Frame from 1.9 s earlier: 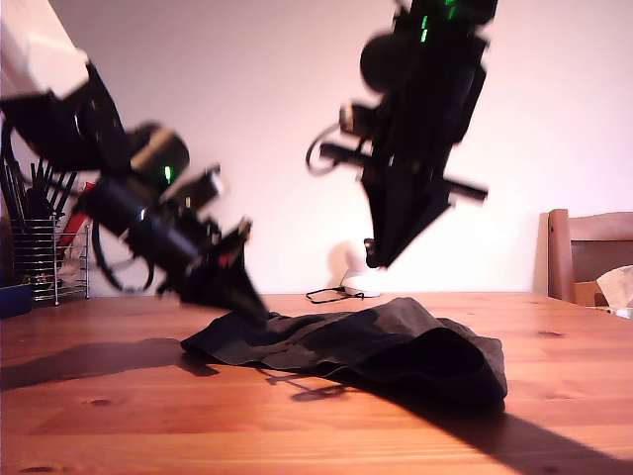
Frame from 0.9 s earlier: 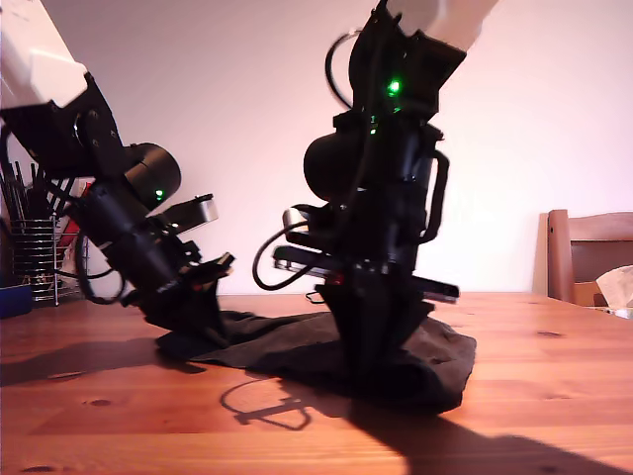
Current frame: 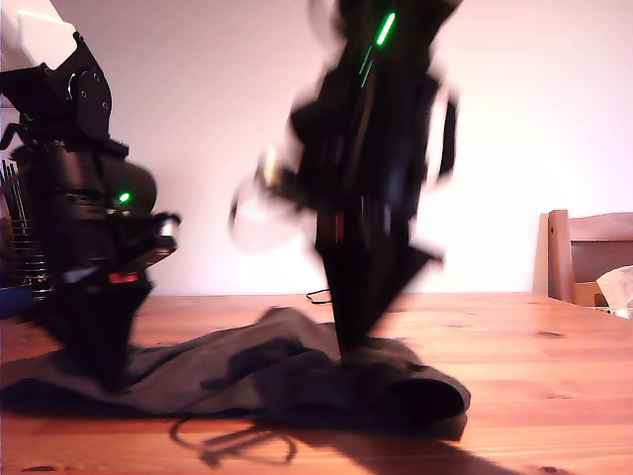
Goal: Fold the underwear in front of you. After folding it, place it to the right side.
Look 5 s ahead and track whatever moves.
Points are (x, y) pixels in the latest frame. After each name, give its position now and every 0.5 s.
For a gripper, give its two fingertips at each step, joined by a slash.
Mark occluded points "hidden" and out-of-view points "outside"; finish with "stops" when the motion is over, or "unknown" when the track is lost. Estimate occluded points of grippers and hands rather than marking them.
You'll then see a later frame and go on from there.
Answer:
dark gray underwear: (242, 379) (249, 383) (272, 383) (312, 379) (336, 379) (344, 379) (343, 379) (338, 379) (393, 385) (418, 374) (427, 371)
robot's left gripper: (121, 400)/(122, 400) (115, 414)/(115, 413) (144, 404)/(145, 404) (192, 402)/(192, 402) (230, 410)/(230, 410) (234, 409)/(234, 408) (234, 409)/(234, 409) (234, 409)/(234, 409) (306, 400)/(306, 400) (360, 404)/(361, 404) (343, 360)/(343, 360)
robot's right gripper: (354, 384)/(354, 384) (328, 300)/(329, 300) (338, 241)/(339, 241) (432, 304)/(437, 305) (532, 336)/(581, 351) (552, 390)/(610, 406) (537, 399)/(593, 414) (546, 404)/(549, 405) outside (622, 286)/(624, 285) (622, 269)/(624, 269)

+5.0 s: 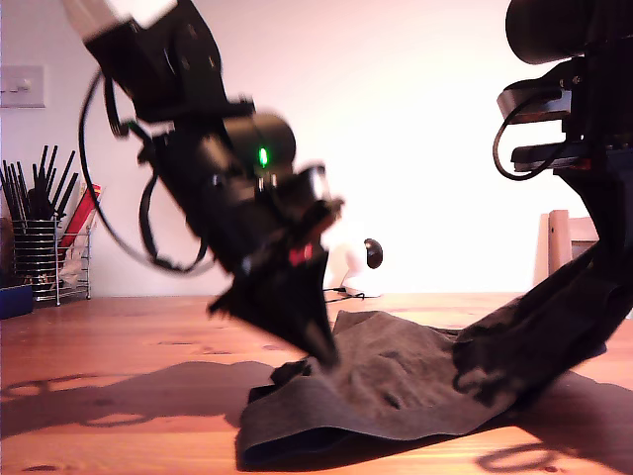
dark gray underwear: (427, 371) (430, 370) (443, 370) (458, 374) (468, 376) (469, 366) (470, 359) (457, 352) (430, 354) (411, 368) (395, 383)
robot's left gripper: (343, 365)/(343, 365) (334, 331)/(334, 331) (350, 334)/(350, 334) (377, 311)/(377, 311) (389, 331)/(389, 331) (385, 358)/(385, 358) (384, 363)/(384, 363) (395, 367)/(396, 367) (403, 367)/(403, 366) stops
robot's right gripper: (622, 269)/(624, 269) (619, 268)/(621, 268) outside outside outside (607, 242)/(609, 242) (577, 210)/(579, 210) (508, 192)/(510, 193) (415, 159)/(417, 161) (354, 199)/(356, 201) (298, 266)/(301, 267)

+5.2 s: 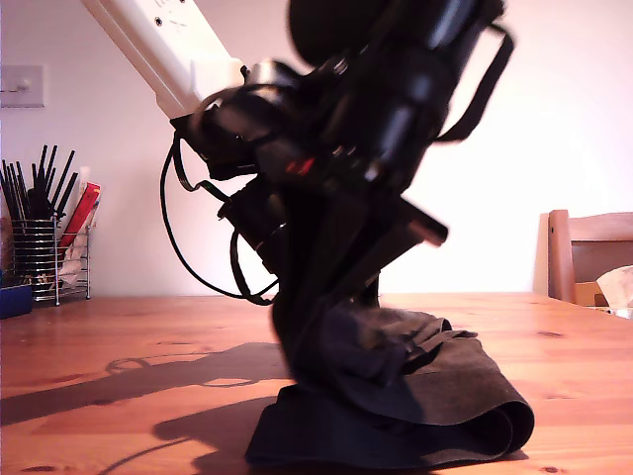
dark gray underwear: (388, 390) (386, 398) (371, 402) (372, 403) (369, 403) (369, 409) (373, 410) (372, 404) (372, 404) (374, 405) (379, 408)
robot's left gripper: (401, 373)/(401, 373) (374, 376)/(375, 376) (336, 367)/(336, 367) (343, 303)/(343, 303) (365, 316)/(365, 316) (348, 341)/(348, 340) (334, 350)/(334, 350) (334, 350)/(334, 350) (330, 354)/(330, 354) (304, 359)/(304, 359) (306, 356)/(306, 356)
robot's right gripper: (285, 329)/(287, 329) (275, 360)/(278, 360) (269, 387)/(271, 387) (275, 395)/(278, 396) (263, 391)/(266, 392) (271, 411)/(274, 412) (236, 418)/(281, 426) (197, 309)/(257, 346) (313, 299)/(315, 300) (354, 384)/(355, 384) (368, 431)/(370, 431)

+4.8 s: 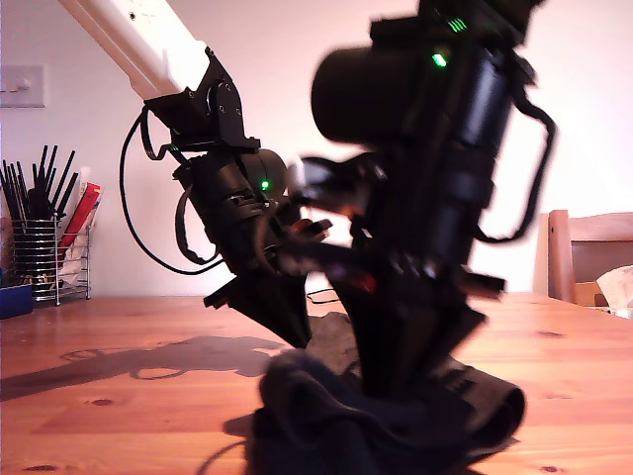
dark gray underwear: (378, 408) (382, 409) (382, 409) (382, 409) (395, 412) (411, 405) (408, 385) (389, 368) (394, 366) (398, 366) (386, 366)
robot's left gripper: (313, 354)/(313, 354) (298, 336)/(298, 336) (336, 294)/(336, 294) (352, 329)/(352, 328) (328, 359)/(328, 359) (300, 365)/(300, 365) (267, 370)/(268, 370) (243, 379)/(243, 379) (263, 376)/(263, 376) (275, 367)/(275, 367) (282, 330)/(282, 329)
robot's right gripper: (368, 424)/(369, 424) (358, 424)/(360, 424) (356, 423)/(357, 423) (357, 431)/(359, 431) (393, 452)/(395, 451) (454, 437)/(455, 436) (483, 404)/(484, 404) (476, 364)/(477, 363) (467, 367)/(468, 367) (411, 335)/(412, 335) (405, 388)/(406, 388)

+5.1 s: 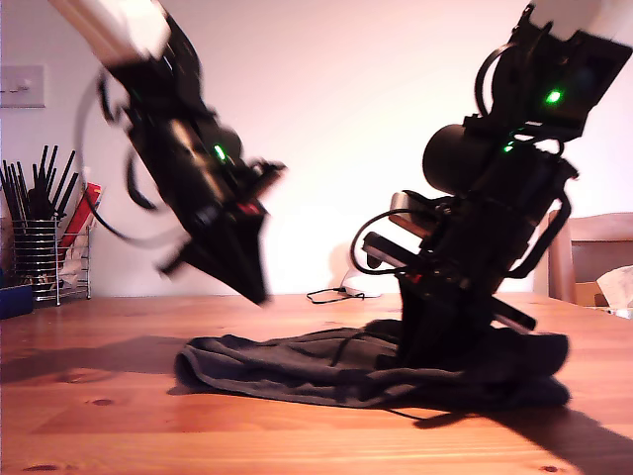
dark gray underwear: (383, 366) (374, 364) (373, 364) (371, 363) (371, 363) (362, 364) (292, 375) (240, 377) (220, 377) (242, 372) (263, 368)
robot's left gripper: (272, 313)/(272, 313) (206, 317)/(229, 305) (176, 343)/(238, 320) (187, 370)/(249, 345) (231, 379)/(272, 361) (241, 381)/(246, 380) (156, 389)/(161, 388) (114, 389)/(118, 389) (96, 387)/(100, 388) (164, 351)/(167, 350) (167, 372)/(170, 371)
robot's right gripper: (401, 388)/(402, 388) (393, 385)/(394, 385) (392, 384)/(393, 384) (390, 383)/(391, 384) (389, 382)/(389, 382) (384, 382)/(384, 382) (343, 385)/(343, 386) (323, 348)/(324, 348) (344, 360)/(345, 360) (343, 359)/(344, 359) (349, 360)/(350, 360)

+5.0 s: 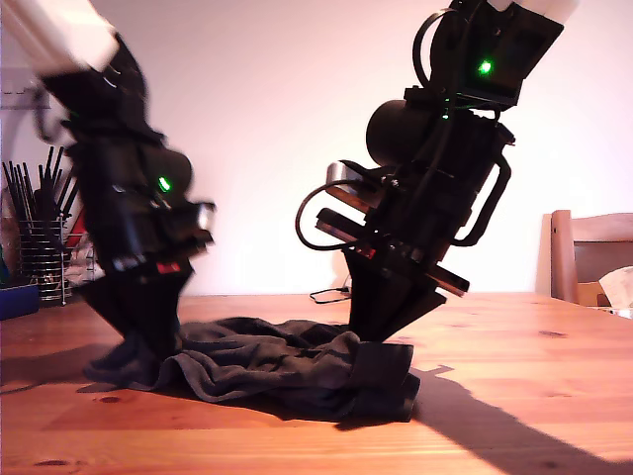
dark gray underwear: (263, 368) (260, 367) (242, 366) (216, 373) (185, 374) (174, 380) (192, 352) (204, 335) (180, 371) (166, 384) (173, 381)
robot's left gripper: (167, 372)/(170, 371) (163, 341)/(167, 341) (138, 360)/(142, 359) (106, 382)/(110, 382) (71, 364)/(74, 363) (46, 391)/(50, 389) (107, 286)/(111, 281) (164, 244)/(168, 239) (59, 335)/(64, 331) (46, 342)/(51, 339) (68, 320)/(73, 315)
robot's right gripper: (349, 360)/(350, 360) (328, 355)/(328, 355) (345, 315)/(346, 315) (356, 336)/(357, 336) (341, 321)/(342, 322) (329, 382)/(330, 382) (324, 389)/(325, 389) (282, 406)/(283, 406) (293, 396)/(294, 396) (207, 330)/(208, 330) (210, 413)/(211, 413)

